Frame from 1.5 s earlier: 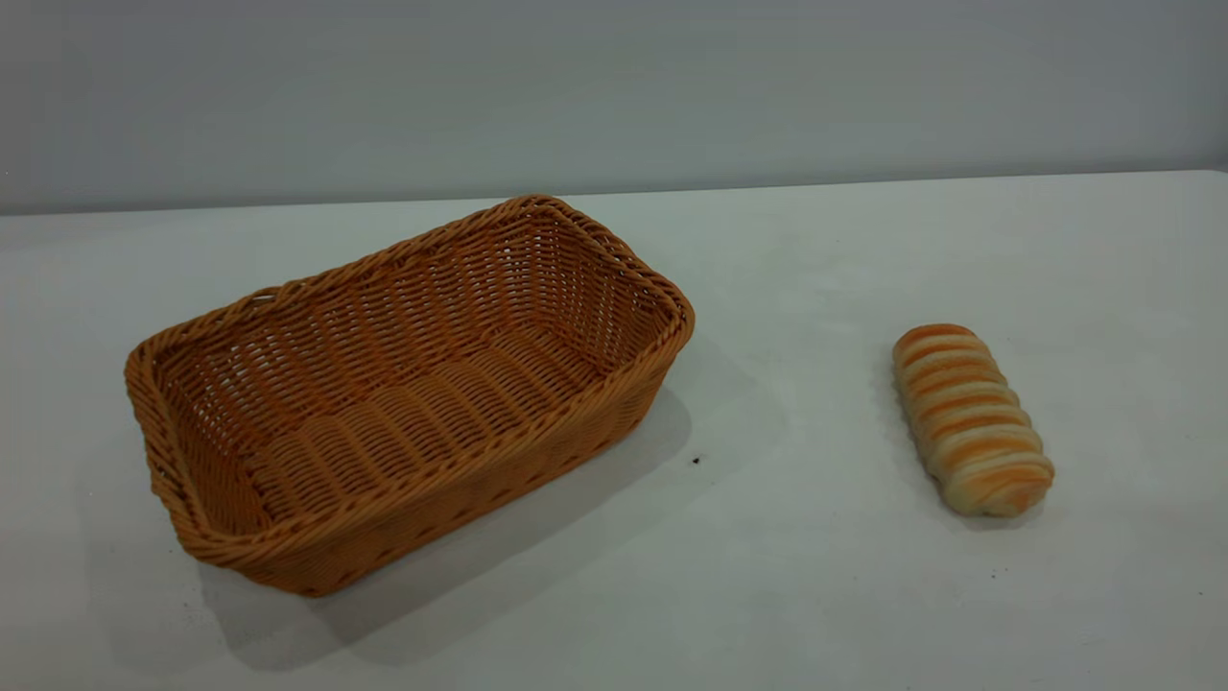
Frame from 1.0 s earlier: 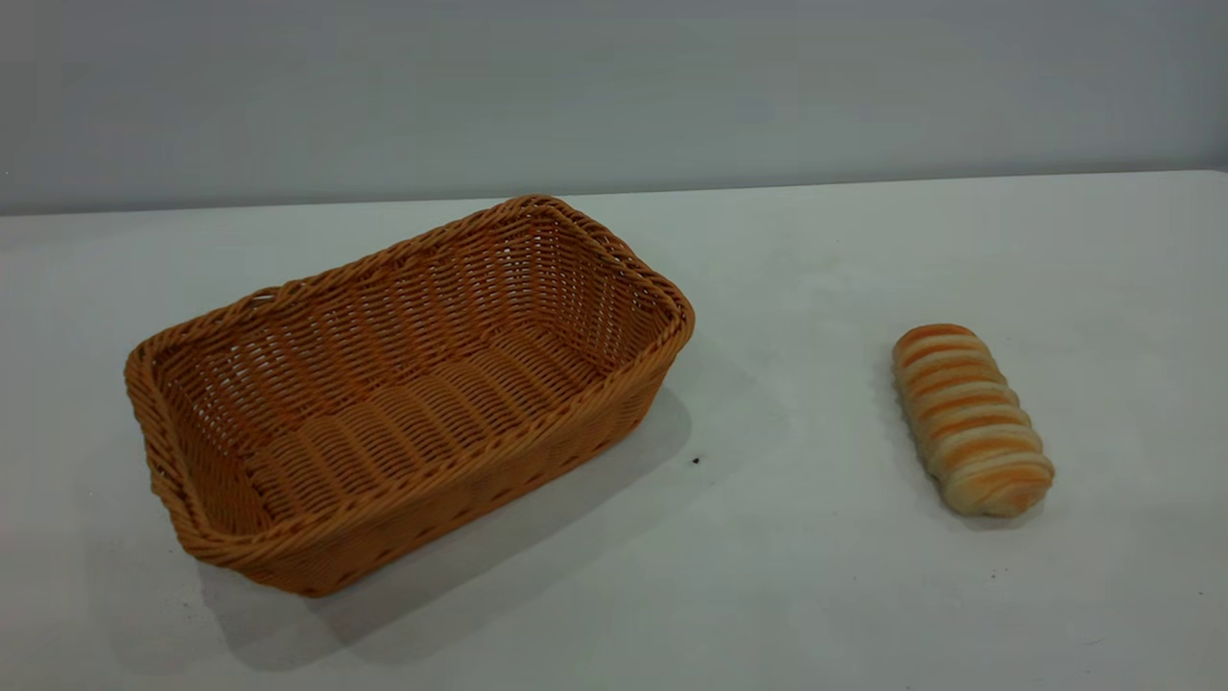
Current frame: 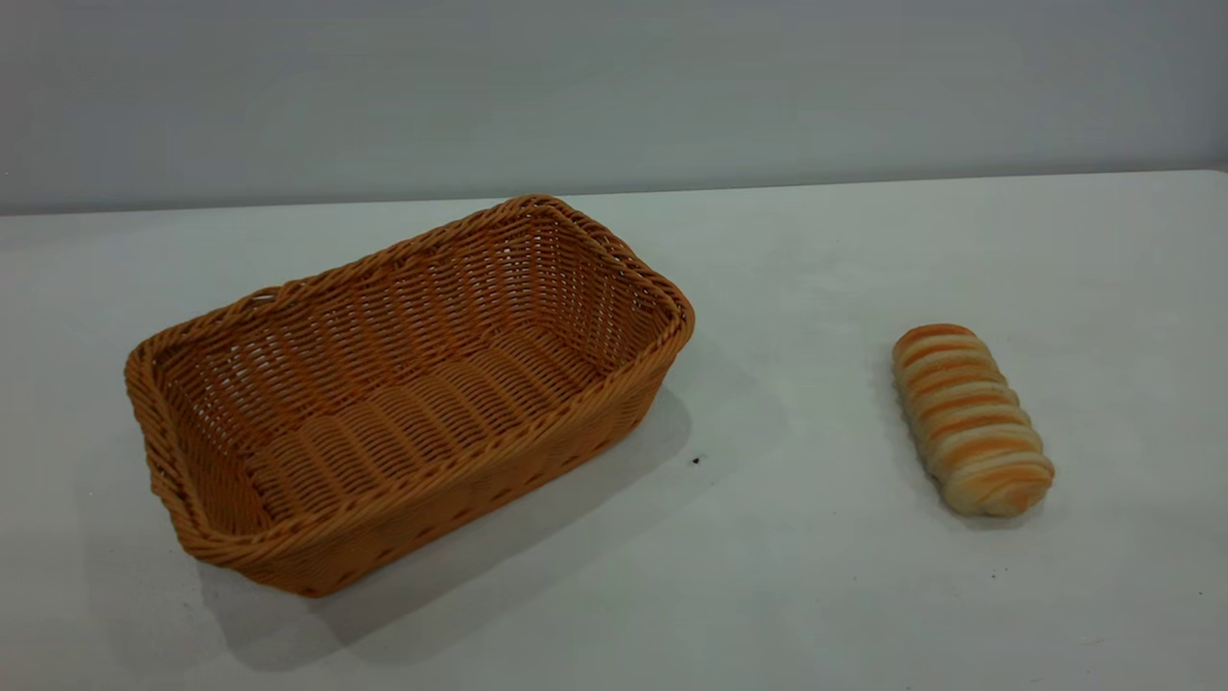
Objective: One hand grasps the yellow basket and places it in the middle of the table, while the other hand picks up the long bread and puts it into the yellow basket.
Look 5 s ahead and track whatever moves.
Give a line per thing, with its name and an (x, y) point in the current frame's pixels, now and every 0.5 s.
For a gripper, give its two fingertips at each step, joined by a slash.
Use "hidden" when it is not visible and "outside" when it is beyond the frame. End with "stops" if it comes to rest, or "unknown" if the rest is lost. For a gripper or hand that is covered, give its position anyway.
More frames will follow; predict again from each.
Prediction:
yellow-brown wicker basket: (411, 393) (411, 393) (411, 393) (411, 393) (411, 393) (411, 393) (411, 388) (412, 372) (418, 363) (446, 366) (476, 372)
robot's left gripper: outside outside outside outside/(20, 411) (7, 511)/(111, 469) (67, 487)/(166, 452) (92, 496)/(186, 463) (107, 483)/(186, 452) (110, 472)/(183, 442) (112, 448)/(189, 421) (169, 429)/(244, 407)

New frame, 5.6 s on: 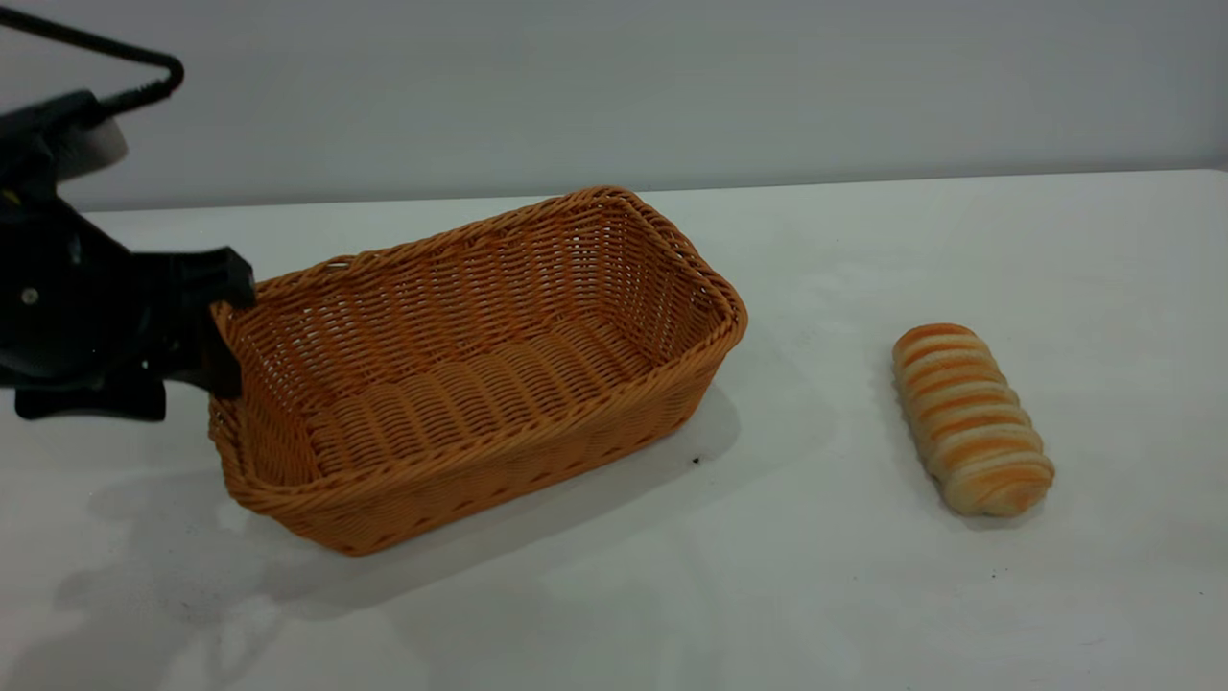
yellow-brown wicker basket: (476, 372) (476, 372) (476, 372) (502, 385) (526, 368) stops
robot's left gripper: (160, 400)/(236, 378) (198, 426)/(272, 406) (234, 455)/(289, 439) (271, 429)/(286, 425) (308, 369)/(322, 368) (262, 384)/(337, 383) (108, 151)/(210, 158) outside outside outside outside
robot's right gripper: outside outside outside outside outside outside outside (1205, 80)/outside (1030, 307)/(1087, 301) (989, 384)/(1039, 377) (994, 414)/(1003, 414)

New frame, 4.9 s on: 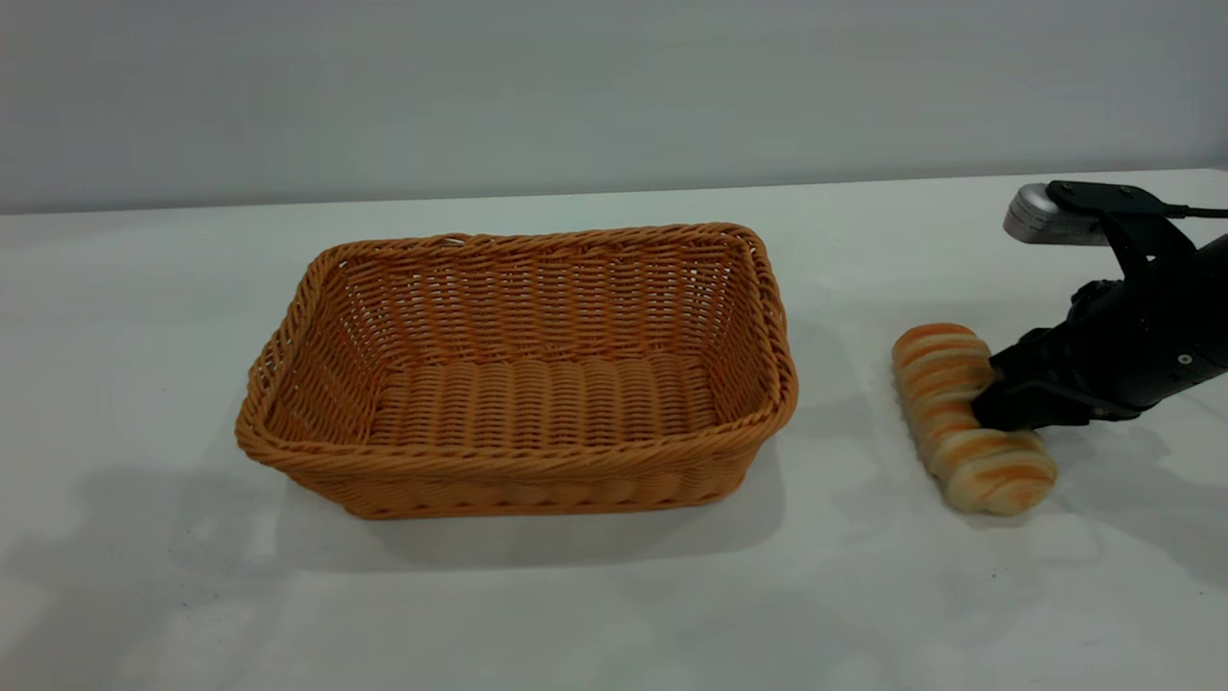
long striped bread: (973, 418) (925, 282) (593, 253) (600, 349) (670, 378) stops
robot's right gripper: (986, 422)/(1009, 419) (944, 272)/(947, 272) (616, 236)/(620, 235) (589, 244)/(633, 229) (742, 190)/(785, 185) (1219, 103)/outside outside outside outside outside outside

